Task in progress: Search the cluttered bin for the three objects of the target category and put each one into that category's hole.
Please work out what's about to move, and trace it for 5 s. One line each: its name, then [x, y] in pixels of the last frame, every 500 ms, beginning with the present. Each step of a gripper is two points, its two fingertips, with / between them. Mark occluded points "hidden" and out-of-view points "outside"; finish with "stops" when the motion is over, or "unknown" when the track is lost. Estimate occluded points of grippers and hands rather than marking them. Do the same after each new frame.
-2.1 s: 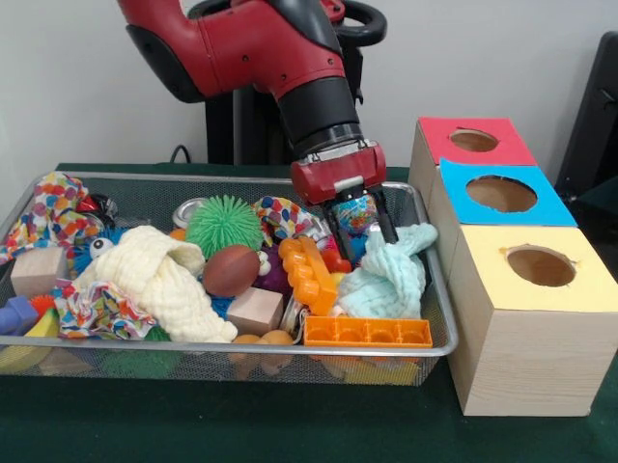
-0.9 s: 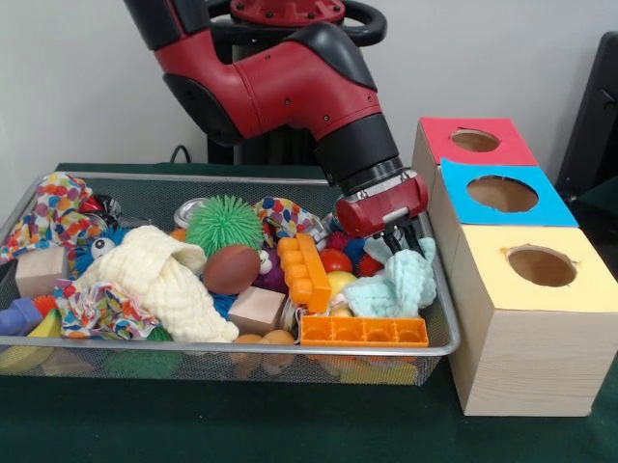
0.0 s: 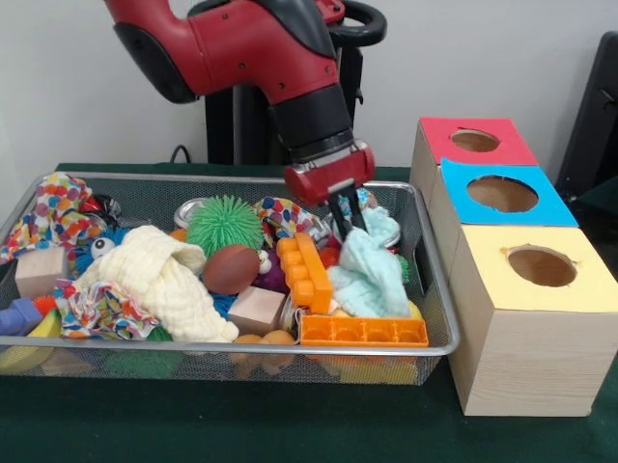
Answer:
mint green cloth: [369, 268] [357, 258] [328, 246] [274, 194] [237, 158] [267, 172] [305, 198] [301, 200] stops
long orange toy brick: [305, 272] [305, 272] [291, 270] [269, 274] [277, 276] stops
gripper: [365, 245]/[365, 245] [322, 218]/[322, 218] [286, 198]/[286, 198] [233, 140]/[233, 140] [193, 94]/[193, 94] [249, 129]/[249, 129] [313, 164]/[299, 169] [311, 161]/[288, 169] [290, 163]/[266, 169] [251, 172]/[223, 177] [225, 192]/[195, 196]

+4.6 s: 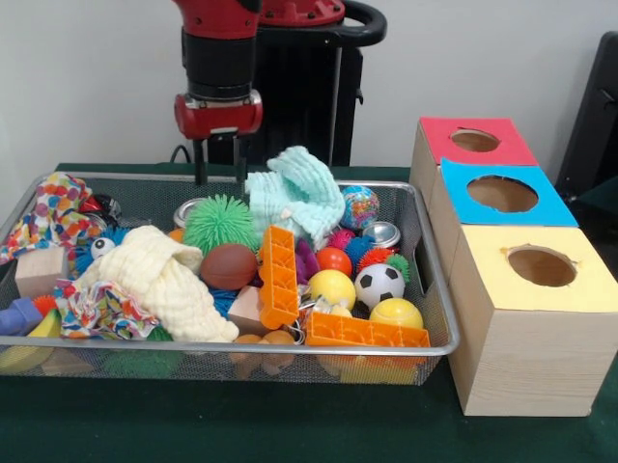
cream cloth: [157, 284] [157, 284] [157, 284] [157, 284] [157, 284] [157, 284] [158, 285] [156, 286] [146, 283] [131, 268] [136, 239]
gripper: [235, 180]/[206, 185] [229, 198]/[198, 204] [235, 210]/[203, 217] [209, 220]/[173, 224] [172, 231]/[130, 232] [163, 259]/[120, 262] [194, 286]/[156, 292] [178, 291]/[173, 292] [159, 288]/[159, 288] [129, 268]/[129, 268] [139, 231]/[139, 231]

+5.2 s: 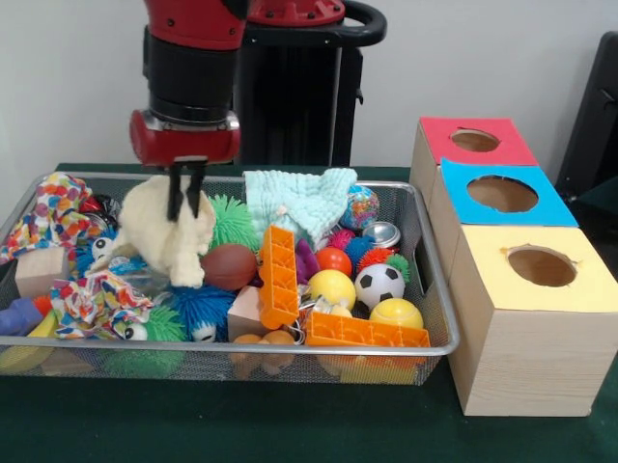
cream cloth: [164, 230] [211, 215] [212, 207] stops
gripper: [174, 221]/[174, 221] [253, 204]/[253, 204] [268, 193]/[259, 196] [271, 186]/[242, 194] [270, 186]/[244, 193] [261, 194]/[233, 198] [234, 203]/[204, 205] [195, 230]/[164, 231] [175, 249]/[143, 249] [170, 263]/[139, 262] [153, 270]/[121, 268]

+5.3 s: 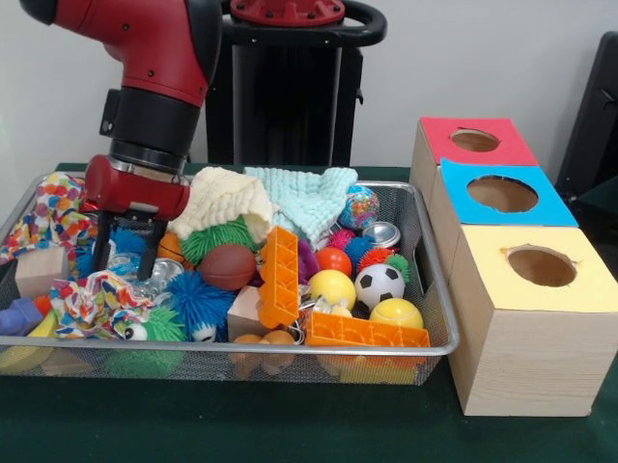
cream cloth: [211, 203] [211, 203] [211, 203] [211, 204] [208, 206] [205, 206] [200, 207] [194, 207] stops
crushed clear plastic bottle: [134, 278] [115, 273] [113, 274] [116, 277] [115, 277] [115, 278] [114, 272] [123, 260] [144, 250] [137, 241] [133, 216]
colourful polka-dot cloth: [99, 307] [104, 301] [108, 296] stops
gripper: [136, 275]/[103, 273] [121, 289]/[86, 287] [119, 297]/[82, 297] [129, 304]/[92, 306] [127, 305]/[94, 307] [125, 306]/[95, 307] [124, 306]/[95, 308] [125, 270]/[103, 271] [146, 247]/[140, 247] [145, 237]/[138, 237] [136, 216]/[130, 216]

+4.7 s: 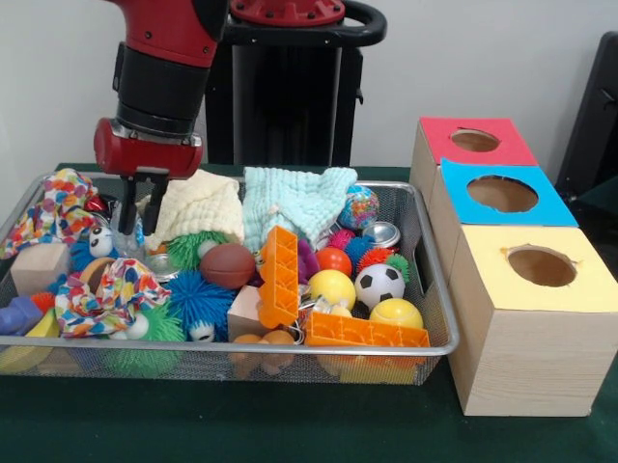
crushed clear plastic bottle: [130, 236] [135, 203] [171, 165] [224, 133] [305, 117] [405, 103] [449, 94] [442, 106] [457, 115] [466, 121] [472, 124]
gripper: [138, 234]/[132, 234] [140, 191]/[133, 191] [166, 137]/[160, 136] [226, 111]/[220, 110] [299, 98]/[293, 99] [421, 82]/[417, 82] [459, 74]/[455, 75] [448, 88]/[444, 88] [467, 101]/[463, 101] [478, 106]/[473, 106] [483, 110]/[479, 110]

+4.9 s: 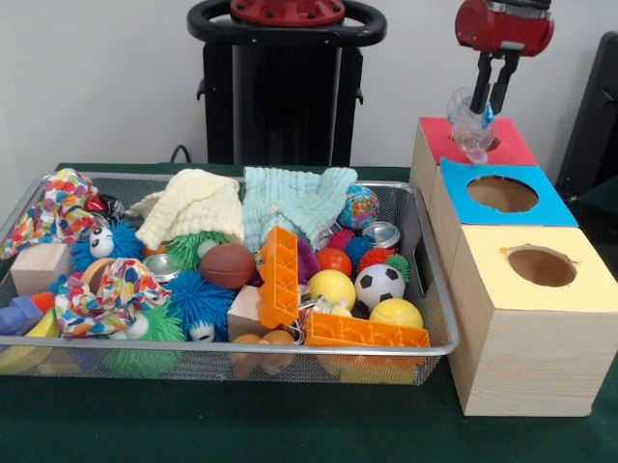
crushed clear plastic bottle: [471, 124] [474, 123] [481, 127] [485, 137] [493, 150] [498, 169] [496, 177] hidden hidden hidden hidden
gripper: [483, 110]/[478, 110] [486, 107]/[481, 106] [495, 110]/[491, 109] [495, 125]/[490, 125] [508, 143]/[504, 142] [509, 168]/[504, 168] [506, 167]/[501, 166] [513, 164]/[484, 160] [505, 164]/[475, 159] [495, 156]/[465, 150] [496, 116]/[464, 109]

